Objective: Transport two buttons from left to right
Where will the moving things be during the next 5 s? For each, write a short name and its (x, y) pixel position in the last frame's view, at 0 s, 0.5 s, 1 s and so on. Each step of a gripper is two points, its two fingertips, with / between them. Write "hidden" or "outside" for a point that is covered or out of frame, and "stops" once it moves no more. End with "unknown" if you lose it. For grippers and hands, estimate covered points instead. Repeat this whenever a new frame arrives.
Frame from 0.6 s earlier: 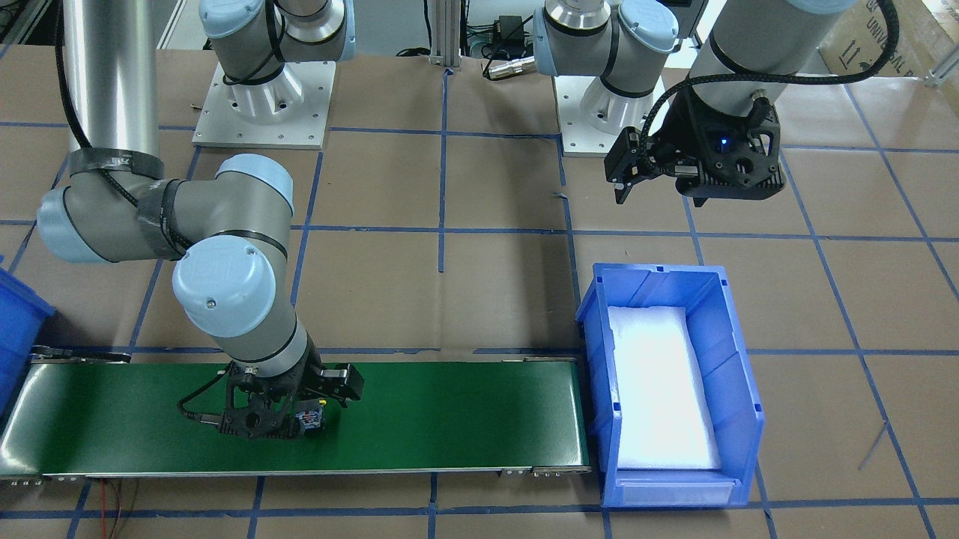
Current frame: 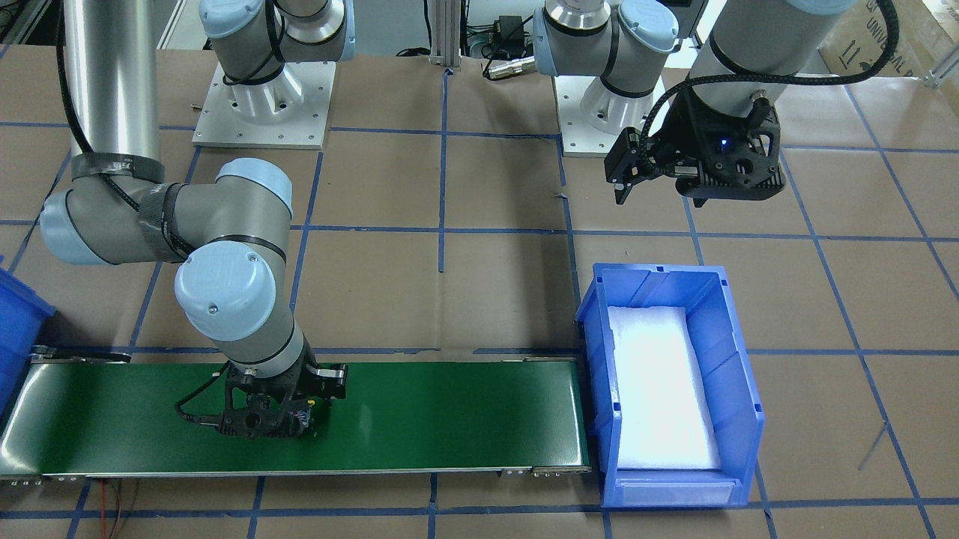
robot's right gripper: (334, 397)/(280, 394) (287, 400)/(259, 399) (116, 332)/(82, 332) outside outside outside outside outside outside outside outside

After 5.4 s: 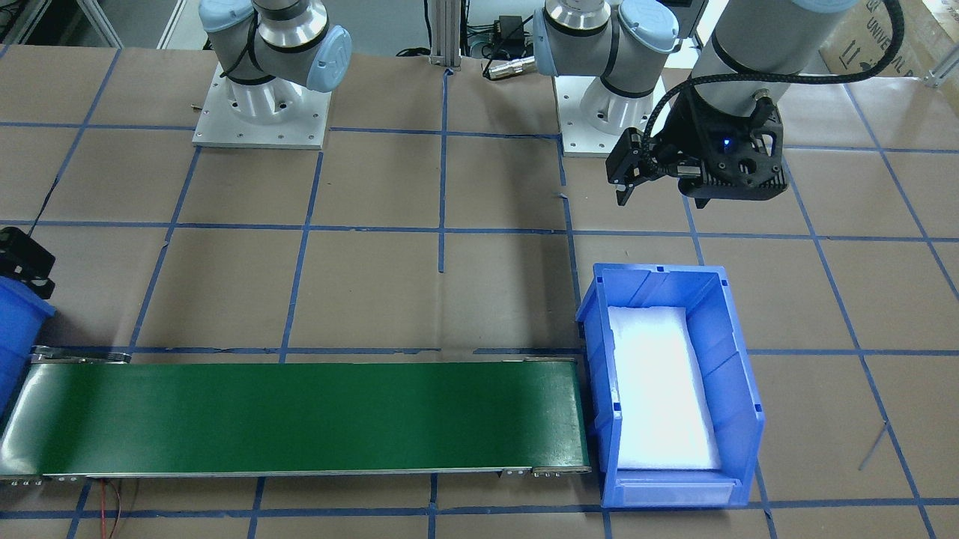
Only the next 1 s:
robot's right gripper: (39, 294)/outside (123, 282)/(44, 275) (226, 274)/(150, 262)

